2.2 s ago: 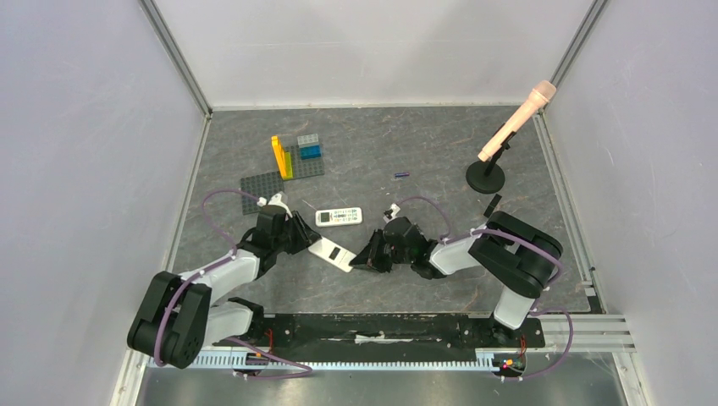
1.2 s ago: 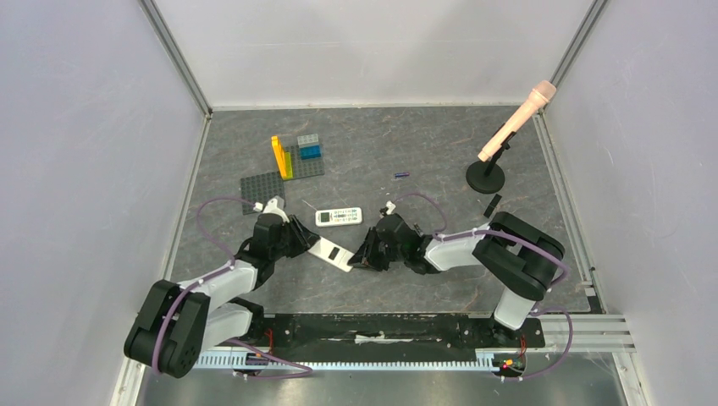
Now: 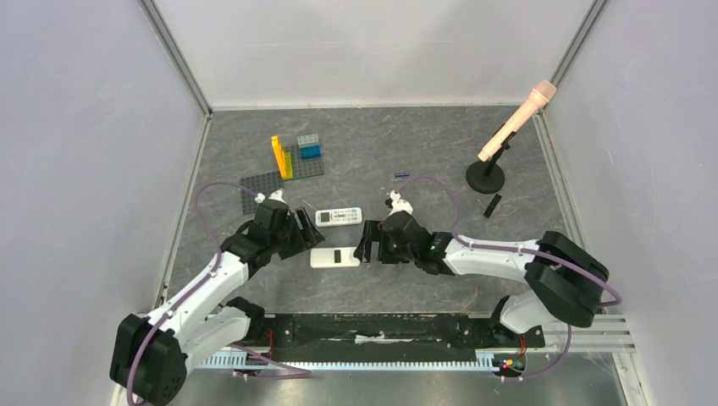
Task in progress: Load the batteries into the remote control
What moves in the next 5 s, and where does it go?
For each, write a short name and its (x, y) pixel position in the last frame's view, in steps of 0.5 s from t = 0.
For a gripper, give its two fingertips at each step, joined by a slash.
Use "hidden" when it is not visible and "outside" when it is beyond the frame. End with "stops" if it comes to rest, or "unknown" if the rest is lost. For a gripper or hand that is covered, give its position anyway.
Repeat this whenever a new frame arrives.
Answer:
white remote with red keypad: (334, 257) (334, 257) (334, 257) (334, 256) (334, 255) (334, 255) (334, 255) (334, 254) (332, 250) (324, 235) (315, 214)
robot's left gripper: (304, 246)/(322, 238) (301, 261)/(319, 253) (303, 264)/(320, 256) (313, 258)/(320, 254) (311, 251)/(323, 245) (298, 228)/(318, 219) (280, 224)/(300, 215) (273, 231)/(294, 221) (270, 235)/(291, 225) (274, 229)/(295, 223) (297, 205)/(310, 213)
robot's right gripper: (356, 253)/(382, 253) (359, 256)/(371, 255) (355, 252)/(360, 252) (357, 255)/(359, 255) (354, 255)/(360, 255) (339, 245)/(363, 232) (348, 270)/(357, 243) (345, 268)/(350, 244) (345, 264)/(349, 248) (330, 241)/(338, 231) (324, 225)/(323, 223)

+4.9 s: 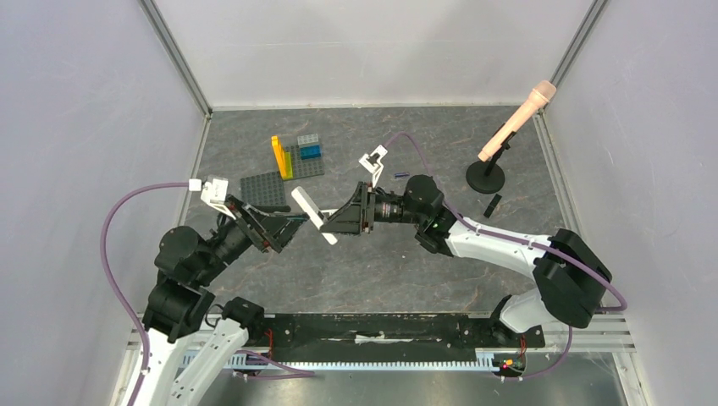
white remote with red keypad: (314, 215) (317, 209) (319, 202) (316, 205) (304, 215) (288, 227) (265, 245) stops
robot's left gripper: (291, 206)/(306, 212) (310, 199)/(320, 207) (310, 201)/(319, 209) (312, 198)/(324, 199) (318, 200)/(325, 199) (279, 228)/(294, 217) (255, 246)/(267, 234) (257, 251)/(268, 238) (256, 252)/(269, 236) (254, 255)/(267, 236) (256, 238)/(270, 218)
robot's right gripper: (322, 228)/(324, 224) (332, 222)/(324, 222) (325, 216)/(319, 219) (323, 218)/(318, 221) (323, 219)/(316, 221) (335, 229)/(349, 227) (352, 228)/(377, 211) (337, 227)/(349, 201) (339, 225)/(346, 202) (342, 222)/(348, 210) (336, 211)/(346, 205)

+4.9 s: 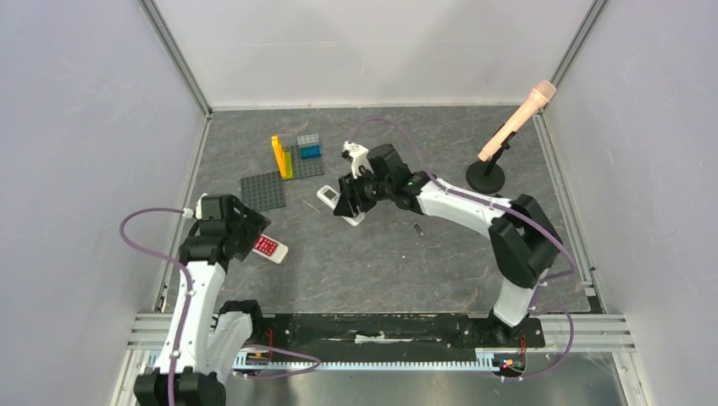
white remote with display: (340, 205) (348, 208) (353, 206) (360, 211) (364, 218) (365, 222) (368, 223) (360, 234) (356, 251) (350, 256) (348, 260)
small battery cover: hidden hidden hidden hidden hidden hidden hidden (371, 241) (366, 255) (361, 256) (358, 258)
robot's left gripper: (253, 242)/(267, 222) (291, 197)/(298, 193) (330, 204)/(329, 214) (341, 189)/(344, 206) (353, 190)/(350, 215) (363, 205)/(356, 224) (363, 216)/(361, 222) (353, 229)/(354, 232) (351, 251)/(354, 249) (346, 253)/(349, 251) (336, 263)/(346, 257)
robot's right gripper: (337, 212)/(347, 204) (343, 215)/(343, 217) (356, 208)/(348, 214) (358, 212)/(351, 221) (368, 222)/(359, 229) (366, 225)/(358, 233) (377, 231)/(362, 245) (381, 234)/(388, 237) (396, 252)/(417, 254) (384, 260)/(396, 260) (367, 253)/(376, 253)

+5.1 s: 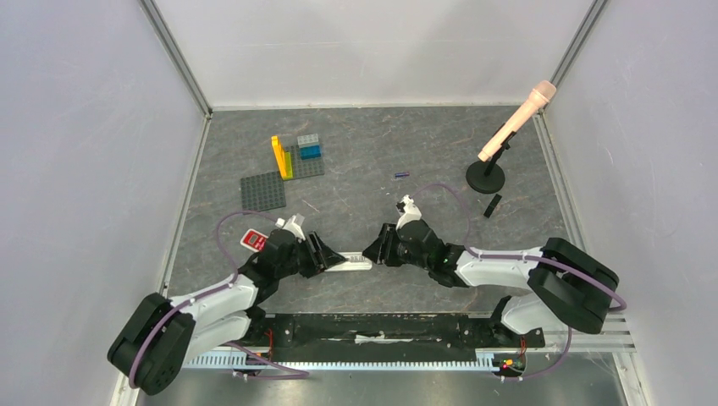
small battery cover: (358, 259) (361, 257) (361, 257) (361, 257) (361, 256) (361, 255) (360, 255) hidden (389, 207) stops
robot's left gripper: (333, 263)/(343, 258) (336, 259)/(341, 257) (336, 258)/(341, 256) (336, 258)/(340, 256) (335, 258)/(340, 256) (335, 258)/(339, 256) (335, 257)/(339, 255) (335, 256)/(340, 253) (338, 253)/(343, 251) (346, 254)/(351, 254) (357, 261)/(361, 262)
robot's right gripper: (364, 252)/(372, 253) (360, 254)/(367, 254) (362, 253)/(370, 253) (364, 253)/(372, 253) (361, 254)/(369, 254) (361, 253)/(366, 255) (362, 252)/(368, 253) (365, 231)/(373, 231) (375, 225)/(389, 226) (372, 258)/(392, 241) (373, 291)/(382, 261)

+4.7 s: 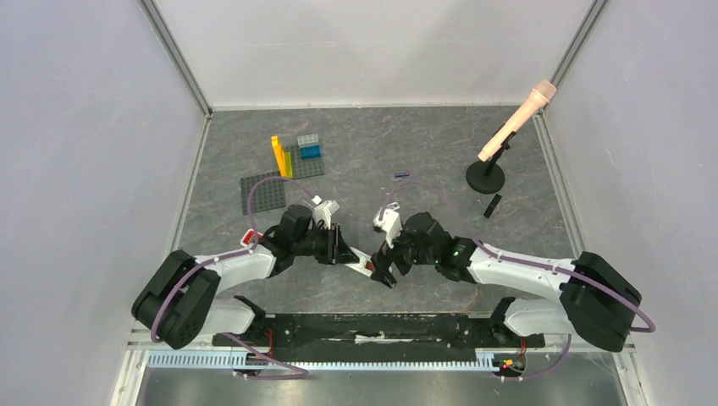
white remote with display: (359, 261) (360, 262) (360, 264) (360, 262) (359, 260) (354, 258) (347, 257) (340, 258) (337, 261) (340, 260) (343, 258)
robot's left gripper: (353, 258)/(358, 258) (359, 261)/(363, 262) (360, 262)/(363, 263) (361, 254)/(364, 256) (360, 243)/(362, 244) (357, 241)/(360, 241) (355, 240)/(358, 241) (339, 241)/(343, 241) (336, 247)/(340, 247) (340, 242)/(344, 242) (344, 244)/(348, 243)
robot's right gripper: (371, 276)/(386, 250) (375, 281)/(382, 262) (378, 285)/(385, 264) (372, 281)/(380, 267) (360, 278)/(370, 267) (352, 276)/(364, 269) (347, 273)/(365, 263) (390, 224)/(410, 220) (398, 209)/(421, 202) (391, 170)/(407, 157) (395, 182)/(404, 168)

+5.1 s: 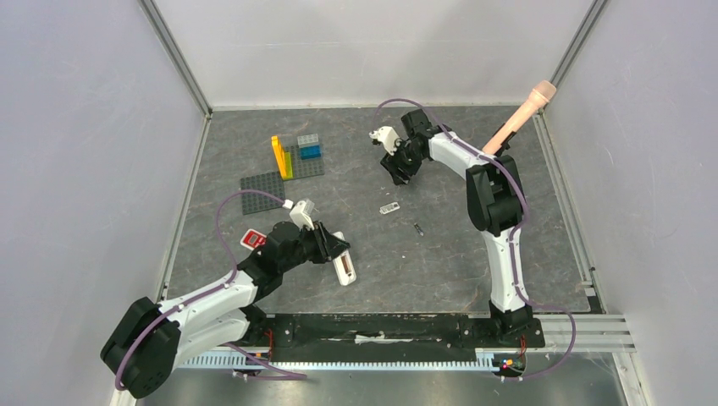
white remote with display: (343, 258) (343, 257) (347, 250) (347, 238) (348, 233) (348, 236) stops
blue-purple battery: hidden hidden (397, 179) (379, 212) (364, 232) (355, 237) (352, 238) (350, 239) stops
robot's left gripper: (344, 244)/(348, 243) (344, 242)/(348, 242) (349, 235)/(352, 236) (349, 217)/(352, 218) (348, 217)/(350, 216) (347, 220)/(350, 219) stops
robot's right gripper: (397, 183)/(404, 170) (400, 179)/(400, 178) (395, 182)/(395, 181) (378, 220)/(379, 219) (359, 237)/(359, 236) (353, 237)/(354, 235) (351, 238)/(352, 236) (351, 239)/(353, 236) (351, 240)/(354, 237) (348, 244)/(362, 229) (354, 242)/(370, 247)

